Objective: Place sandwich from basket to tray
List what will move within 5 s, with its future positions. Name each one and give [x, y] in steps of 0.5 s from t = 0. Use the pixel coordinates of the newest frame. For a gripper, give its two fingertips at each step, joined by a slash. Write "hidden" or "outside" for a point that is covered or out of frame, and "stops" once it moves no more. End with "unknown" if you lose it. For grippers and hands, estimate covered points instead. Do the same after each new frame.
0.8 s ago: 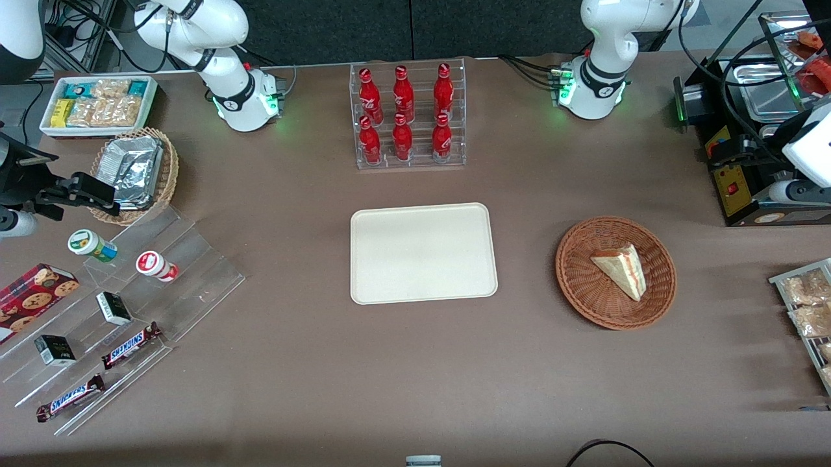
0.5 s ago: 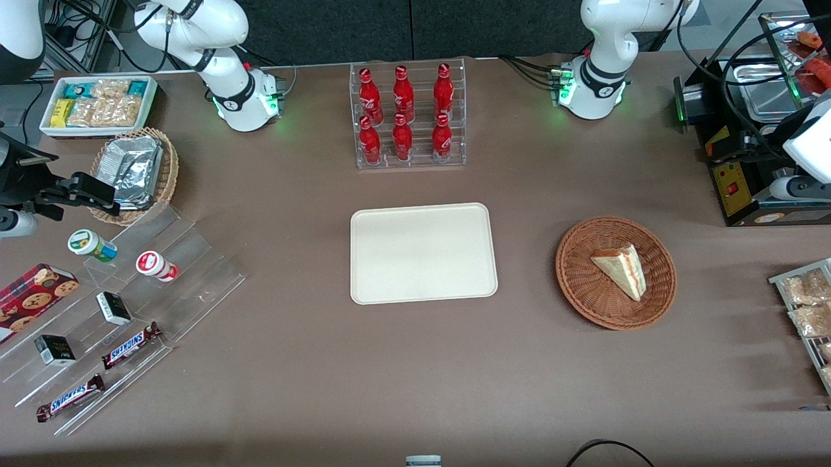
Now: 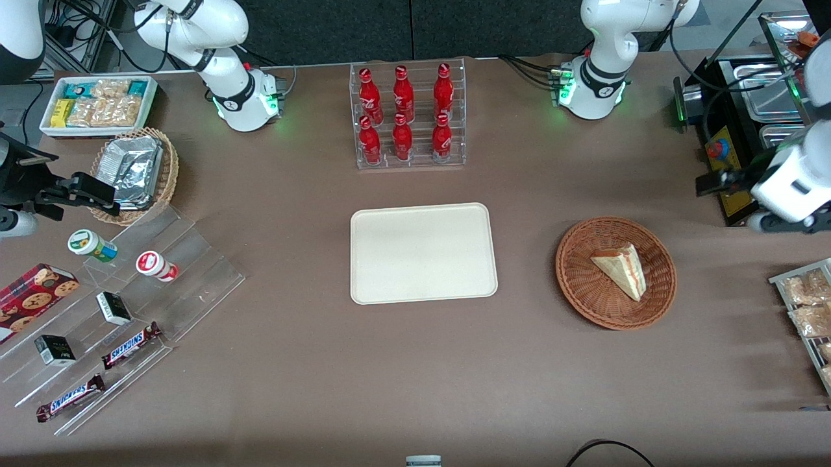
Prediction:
triangular sandwich: [622, 270] [622, 270] [622, 270] [622, 270] [622, 270] [622, 270] [619, 263] [580, 249] [518, 245] [473, 247] [429, 249]
gripper: [699, 192]/[751, 190] [645, 247]/[685, 233] [614, 264]/[645, 245] [609, 264]/[636, 244] [616, 272]/[641, 251] [613, 270]/[634, 252] [620, 258]/[628, 251] [585, 231]/[591, 227] [486, 218]/[493, 216] [425, 230]/[431, 230] [420, 235]/[425, 235]

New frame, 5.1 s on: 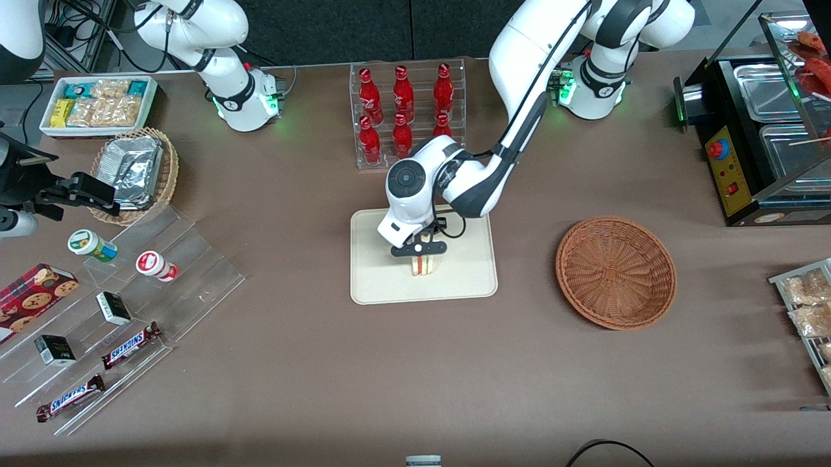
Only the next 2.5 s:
gripper: [420, 237]/[425, 236] [408, 239]/[433, 236] [402, 237]/[438, 229] [474, 217]/[516, 199] [588, 176]/[638, 160] [684, 163]/[739, 155]

